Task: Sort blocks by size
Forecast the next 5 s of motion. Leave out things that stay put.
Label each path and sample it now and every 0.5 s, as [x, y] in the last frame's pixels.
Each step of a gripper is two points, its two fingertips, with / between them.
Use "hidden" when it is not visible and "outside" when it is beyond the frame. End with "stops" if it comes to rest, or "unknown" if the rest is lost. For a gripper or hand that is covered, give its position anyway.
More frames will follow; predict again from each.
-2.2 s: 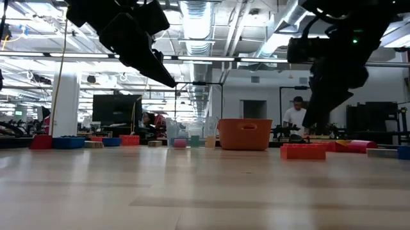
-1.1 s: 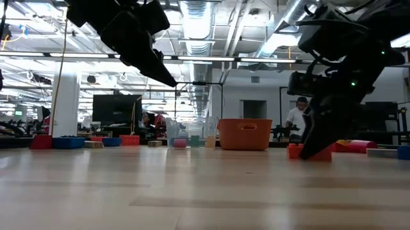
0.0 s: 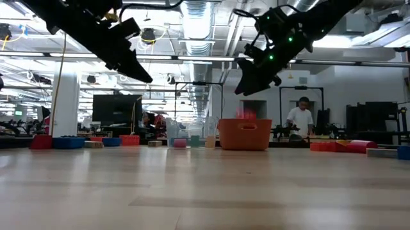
red studded brick: [323, 146] [323, 146] [323, 146] [321, 145] [319, 144] [301, 130] [255, 103] [249, 127] [249, 128] [246, 128] [245, 128]
pink cylinder block: [362, 146] [362, 146] [362, 146] [362, 146] [362, 146] [362, 146] [362, 146] [362, 146] [362, 146] [362, 146] [374, 144]
robot's right gripper: [235, 94]/[243, 95] [289, 127]/[293, 125] [320, 144]/[313, 139] [326, 145]/[317, 141] [330, 153]/[321, 150] [315, 138]/[311, 136] [242, 99]/[244, 98] [280, 108]/[282, 107] [340, 136]/[332, 134] [353, 146]/[340, 146] [347, 150]/[340, 150]

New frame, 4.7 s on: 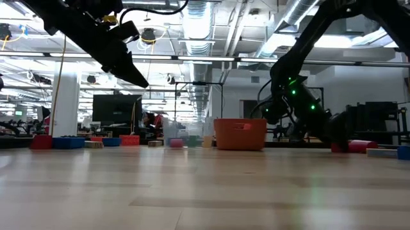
flat red block: [343, 147] [345, 138] [285, 107] [254, 114] hidden hidden hidden hidden hidden hidden hidden
red studded brick: [129, 140] [129, 140] [129, 140] [129, 140] [129, 140] [129, 140] [129, 140] [129, 140] [133, 129] [177, 93] [221, 92]
pink cylinder block: [362, 146] [381, 143] [398, 147] [401, 148] stops
robot's left gripper: [146, 86]/[147, 86] [146, 86]/[147, 86] [147, 85]/[148, 85] [139, 94]/[140, 94] [116, 108]/[122, 110] [126, 119]/[134, 121] [125, 133]/[132, 136] [126, 139]/[131, 141] [124, 134]/[126, 135] [173, 92]/[174, 93] [218, 93]/[220, 94]
robot's right gripper: [350, 150]/[338, 150] [354, 144]/[347, 144] [293, 108]/[290, 108] [247, 107]/[248, 107] [237, 75]/[241, 77] [220, 27]/[224, 34] [227, 44]/[230, 49] [227, 50]/[231, 54] [241, 63]/[245, 65] [250, 67]/[257, 67] [257, 63]/[267, 61]

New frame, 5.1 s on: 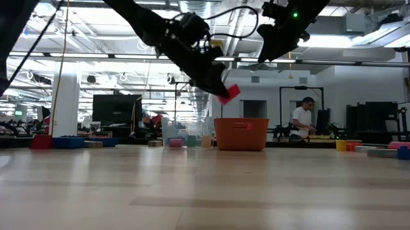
red studded brick: [229, 94] [238, 118] [242, 127] stops
red triangular block: [97, 140] [97, 140] [97, 140] [97, 140] [97, 140] [102, 138] [140, 140] [151, 143] [151, 143] [151, 143] [150, 136]
robot's left gripper: [225, 96]/[228, 96] [203, 90]/[206, 91] [122, 101]/[125, 104] [110, 121]/[106, 127] [101, 127]/[100, 133] [96, 135]/[95, 141] [89, 130]/[86, 132] [136, 120]/[137, 121] [147, 130]/[147, 133] [155, 126]/[153, 133] [155, 143]/[153, 149]
robot's right gripper: [259, 62]/[269, 60] [261, 61]/[270, 59] [257, 58]/[266, 56] [256, 56]/[266, 55] [255, 55]/[265, 53] [255, 55]/[264, 53] [255, 54]/[264, 52] [254, 54]/[263, 52] stops

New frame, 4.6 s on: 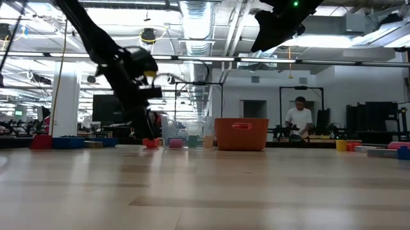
red triangular block: [151, 143] [149, 134] [147, 125] [169, 105] [189, 112] [197, 139] stops
dark red block: [41, 142] [41, 142] [41, 142] [41, 142] [41, 142] [41, 142] [41, 142] [41, 142] [41, 142] [42, 142] [72, 131]
large blue studded brick: [69, 142] [69, 142] [69, 142] [69, 142] [69, 142] [69, 142] [69, 142] [69, 142] [69, 142] [69, 142] [79, 143]
robot's left gripper: [154, 133]/[152, 139] [154, 143]/[153, 149] [145, 140]/[144, 143] [176, 95]/[177, 96] [184, 104]/[185, 106] [127, 98]/[128, 98] [65, 108]/[64, 113] [32, 126]/[32, 133] [44, 137]/[45, 142] [48, 140]/[48, 140] [70, 129]/[70, 129]

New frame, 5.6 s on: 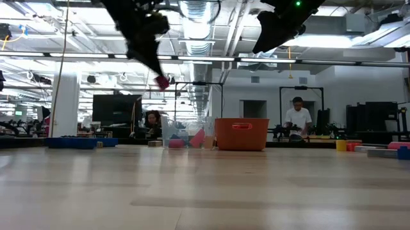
dark red block: [162, 82] [178, 107] [194, 131] [200, 141] stops
large blue studded brick: [81, 143] [81, 143] [81, 143] [81, 143] [81, 143] [80, 143] [90, 136] [151, 105] [222, 89] [232, 109] [242, 128]
robot's left gripper: [161, 76]/[161, 76] [183, 90]/[184, 90] [121, 99]/[116, 99] [85, 123]/[72, 124] [94, 134]/[72, 138] [87, 144]/[65, 147] [88, 137]/[79, 140] [169, 98]/[164, 97] [224, 87]/[225, 86] [232, 101]/[236, 100] [170, 95]/[171, 96]
robot's right gripper: [254, 52]/[263, 51] [256, 55]/[265, 53] [256, 55]/[265, 53] [256, 55]/[265, 53] [255, 54]/[264, 52] [255, 54]/[264, 52] [256, 55]/[265, 53] [278, 58]/[286, 55] [293, 54]/[301, 50] [298, 54]/[306, 50] [297, 52]/[304, 49]

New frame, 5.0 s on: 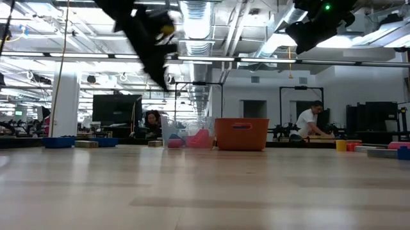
blue studded brick: [104, 142] [104, 142] [104, 142] [104, 142] [126, 128] [179, 92] [225, 113] [242, 125] stops
robot's left gripper: [170, 95]/[171, 96] [116, 124]/[123, 125] [114, 127]/[122, 127] [101, 143]/[107, 144] [114, 140]/[117, 140] [178, 95]/[180, 95] [227, 104]/[230, 102] [193, 98]/[196, 92] [102, 120]/[100, 124] [92, 133]/[79, 140] [91, 142]/[77, 147]
robot's right gripper: [297, 52]/[304, 49] [288, 49]/[296, 46] stops

